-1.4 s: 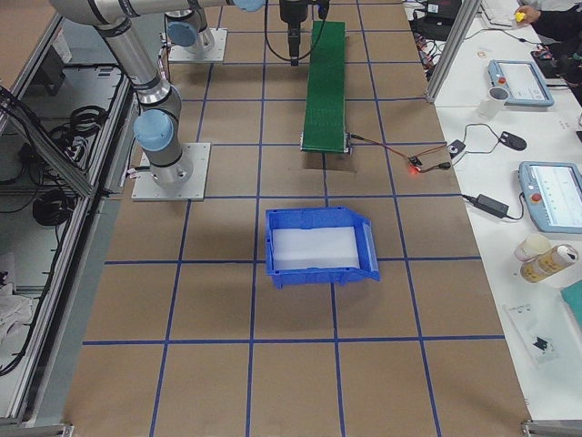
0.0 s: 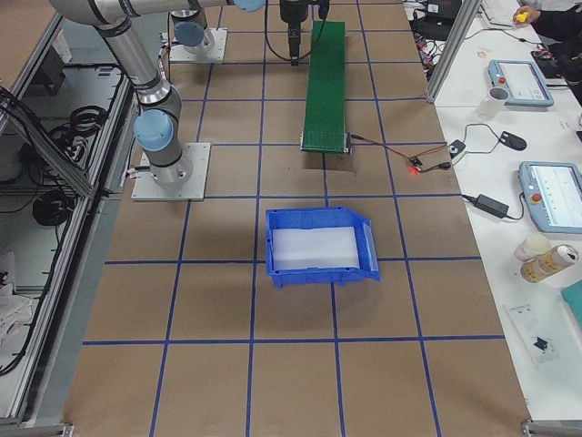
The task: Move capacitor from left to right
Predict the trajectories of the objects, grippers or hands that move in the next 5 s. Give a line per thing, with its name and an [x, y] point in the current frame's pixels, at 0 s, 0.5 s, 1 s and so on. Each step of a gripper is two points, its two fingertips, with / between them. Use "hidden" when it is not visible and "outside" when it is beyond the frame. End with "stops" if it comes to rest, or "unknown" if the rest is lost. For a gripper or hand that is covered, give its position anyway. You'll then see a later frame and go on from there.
robot's left gripper: outside outside outside outside outside outside/[299, 2] outside/[299, 4] outside/[299, 3] outside outside [324, 9]/[324, 12]

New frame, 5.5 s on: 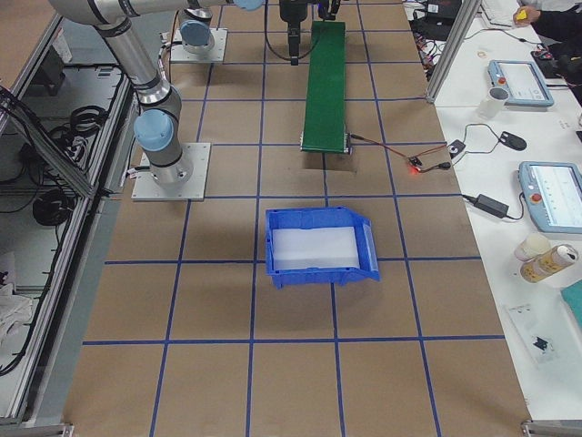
robot's left gripper: [331, 17]/[331, 21] [336, 19]/[335, 23] [331, 24]/[331, 28] [330, 26]/[330, 30] [328, 13]/[329, 24] outside outside outside outside stops
robot's right gripper: [296, 48]/[295, 65] [297, 47]/[297, 64] [313, 49]/[312, 67] [333, 67]/[333, 85] [334, 91]/[334, 108] [331, 101]/[334, 118] [330, 111]/[334, 130] stops

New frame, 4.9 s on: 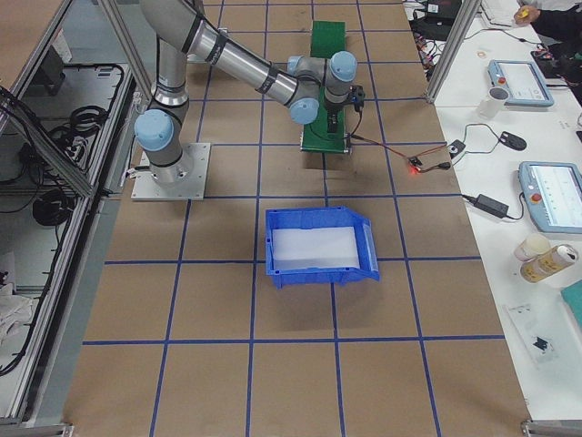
small dark capacitor: hidden hidden hidden hidden hidden hidden [324, 124] [325, 139] [327, 164] [329, 189] [329, 209]
robot's right gripper: [328, 110]/[329, 131] [329, 110]/[330, 131] [329, 110]/[330, 131] [330, 110]/[330, 131] [330, 107]/[329, 128] [328, 103]/[327, 123] [325, 115]/[324, 130] [324, 122]/[324, 128] [332, 128]/[334, 135] [322, 182]/[327, 190] [324, 236]/[329, 244]

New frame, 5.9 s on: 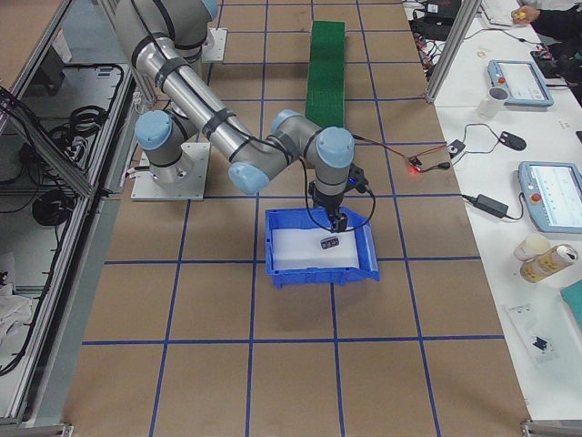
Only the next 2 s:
robot's right gripper: [318, 207]/[333, 230] [313, 132]/[328, 154] [304, 62]/[311, 81] [293, 38]/[298, 55] [298, 40]/[301, 57]

